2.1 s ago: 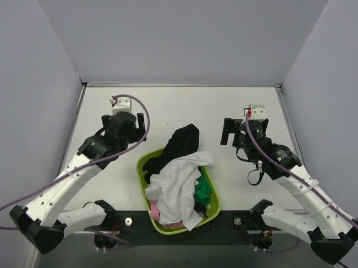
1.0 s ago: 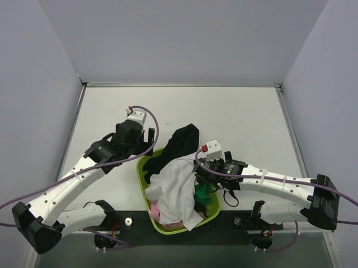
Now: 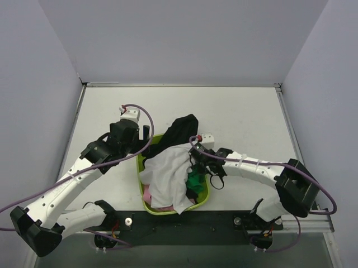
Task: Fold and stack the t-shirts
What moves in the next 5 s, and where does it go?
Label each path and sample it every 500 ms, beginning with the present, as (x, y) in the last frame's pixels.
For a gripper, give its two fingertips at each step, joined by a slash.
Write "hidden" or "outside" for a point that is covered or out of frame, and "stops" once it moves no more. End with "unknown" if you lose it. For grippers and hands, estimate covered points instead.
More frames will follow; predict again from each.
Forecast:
lime green basket: (173, 174) (176, 133) (145, 135) (144, 135) (144, 135) (144, 135) (144, 135) (144, 135) (144, 135) (144, 135) (129, 137)
white t-shirt: (168, 176) (172, 133) (144, 136) (143, 135) (144, 134) (165, 125) (208, 138) (233, 162) (234, 165) stops
black t-shirt: (173, 140) (189, 103) (150, 106) (149, 106) (149, 106) (148, 115) (148, 122) (150, 120) (150, 120) (150, 120) (133, 120)
green t-shirt: (195, 179) (194, 142) (163, 140) (163, 140) (163, 140) (163, 140) hidden (169, 141) hidden hidden hidden
pink t-shirt: (157, 199) (165, 155) (133, 155) (133, 155) (133, 155) (133, 155) (133, 155) (133, 155) (133, 155) (133, 155) (120, 158)
left gripper: (114, 124)/(147, 126) (119, 123)/(150, 125) (107, 114)/(138, 110) (115, 114)/(135, 112) (133, 119)/(136, 119) (165, 99)/(169, 100) (202, 98)/(214, 98) (193, 110)/(218, 111) (171, 118)/(198, 123) (165, 139)/(186, 144) (155, 146)/(165, 149)
right gripper: (200, 170)/(205, 171) (201, 134)/(205, 135) (170, 131)/(174, 131) (171, 133)/(190, 135) (181, 139)/(206, 140) (209, 142)/(236, 146) (235, 144)/(264, 151) (231, 150)/(262, 155) (222, 155)/(253, 158) (217, 161)/(248, 162) (214, 164)/(245, 165)

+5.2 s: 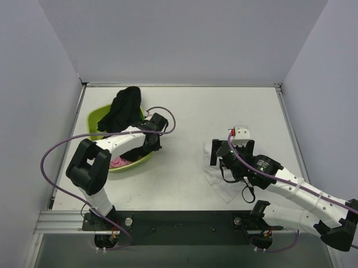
lime green basket: (121, 137) (103, 131) (106, 115) (104, 109) (102, 106) (102, 105) (99, 104) (95, 104) stops
black t-shirt: (124, 120) (104, 114) (109, 99) (107, 96) (106, 94) (106, 94) (105, 94) (103, 94) stops
green t-shirt: hidden hidden hidden hidden (123, 108) (121, 105) (117, 104) (113, 105) stops
pink t-shirt: (113, 160) (95, 152) (95, 134) (88, 125) (83, 119) (83, 119) (79, 119) (75, 118) stops
left gripper: (150, 146)/(157, 147) (134, 133)/(140, 134) (133, 126)/(138, 127) (127, 119)/(139, 122) (122, 99)/(141, 100) (135, 101)/(157, 97) (134, 110)/(153, 107) (126, 111)/(144, 109) (131, 116)/(153, 114) (147, 131)/(170, 130) (157, 141)/(179, 141)
right gripper: (213, 165)/(244, 166) (208, 166)/(240, 167) (205, 168)/(237, 168) (205, 175)/(236, 174) (202, 181)/(233, 179) (198, 184)/(229, 180) (196, 184)/(227, 181) (198, 180)/(230, 177) (208, 180)/(238, 177) (214, 192)/(237, 190) (212, 198)/(228, 198)

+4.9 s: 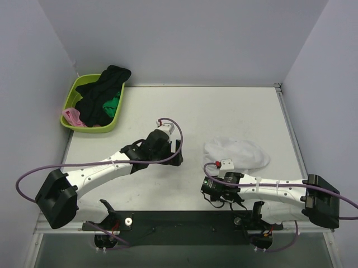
white t-shirt: (234, 165) (234, 164) (229, 161) (215, 158) (198, 157) (209, 156) (213, 155) (215, 155) (213, 152) (196, 141) (193, 142)
left gripper: (157, 141)/(179, 141) (157, 141)/(179, 142) (155, 140)/(178, 141) (146, 137)/(169, 137) (133, 132)/(155, 131) (151, 144)/(170, 141) (167, 157)/(180, 155) (182, 169)/(189, 169) (186, 164)/(189, 165) (151, 106)/(153, 108) (129, 109)/(132, 112)
right gripper: (211, 198)/(229, 198) (214, 197)/(223, 197) (205, 189)/(209, 189) (193, 155)/(197, 156) (192, 110)/(194, 113) (217, 108)/(220, 111) (225, 110)/(227, 113) (228, 114)/(230, 116) (232, 114)/(234, 117) (246, 110)/(248, 113) (272, 120)/(274, 123)

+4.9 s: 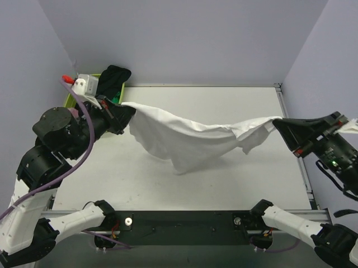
white t-shirt: (193, 138) (192, 153) (195, 158) (197, 162) stops
left gripper: (133, 108)/(135, 111) (118, 114)/(120, 117) (123, 106)/(136, 116) (129, 106)/(151, 122) (151, 143)/(161, 162) (161, 129)/(167, 150) (157, 107)/(164, 121) (147, 118)/(159, 117) (146, 119)/(158, 116) (148, 119)/(153, 118) (145, 122)/(149, 121)
right gripper: (273, 120)/(275, 123) (269, 119)/(271, 122) (246, 116)/(260, 120) (225, 122)/(249, 128) (211, 163)/(237, 165) (216, 159)/(237, 163) (221, 135)/(242, 142) (219, 129)/(241, 137) (219, 128)/(240, 137) (222, 128)/(243, 137) (227, 121)/(244, 130)

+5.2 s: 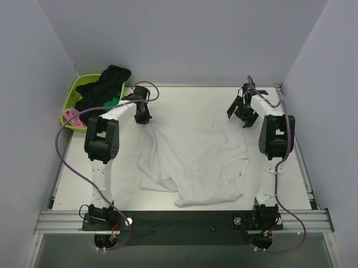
white t-shirt: (194, 161) (192, 160) (190, 158) (188, 155) (185, 152) (187, 151) (188, 151) (183, 150) stops
left gripper: (143, 123)/(147, 122) (140, 123)/(144, 122) (129, 118)/(132, 118) (115, 113)/(118, 114) (101, 107)/(104, 109) (113, 103)/(116, 106) (136, 99)/(140, 105) (141, 115)/(153, 133) (136, 137)/(145, 152) (131, 145)/(137, 155) (130, 149)/(135, 155)
right gripper: (229, 117)/(245, 127) (231, 119)/(237, 121) (244, 119)/(247, 120) (260, 120)/(262, 121) (276, 120)/(278, 122) (263, 109)/(267, 113) (238, 96)/(248, 101) (222, 123)/(247, 129) (215, 150)/(242, 153) (214, 156)/(241, 159) (213, 157)/(239, 160)

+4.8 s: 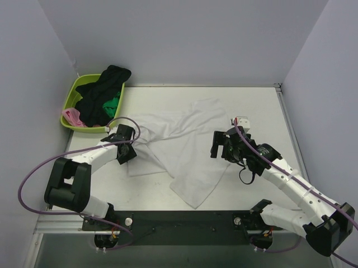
left gripper: (130, 148)/(135, 156) (131, 151)/(134, 154) (131, 151)/(134, 153) (132, 144)/(135, 146) (146, 147)/(149, 149) (139, 155)/(141, 158) (132, 162)/(134, 165) (132, 160)/(136, 166) (131, 157)/(137, 166) (130, 154)/(136, 164) (129, 147)/(135, 158)
right gripper: (213, 157)/(239, 160) (212, 158)/(239, 161) (210, 160)/(237, 162) (209, 162)/(235, 164) (207, 166)/(234, 167) (205, 169)/(232, 169) (202, 172)/(230, 170) stops

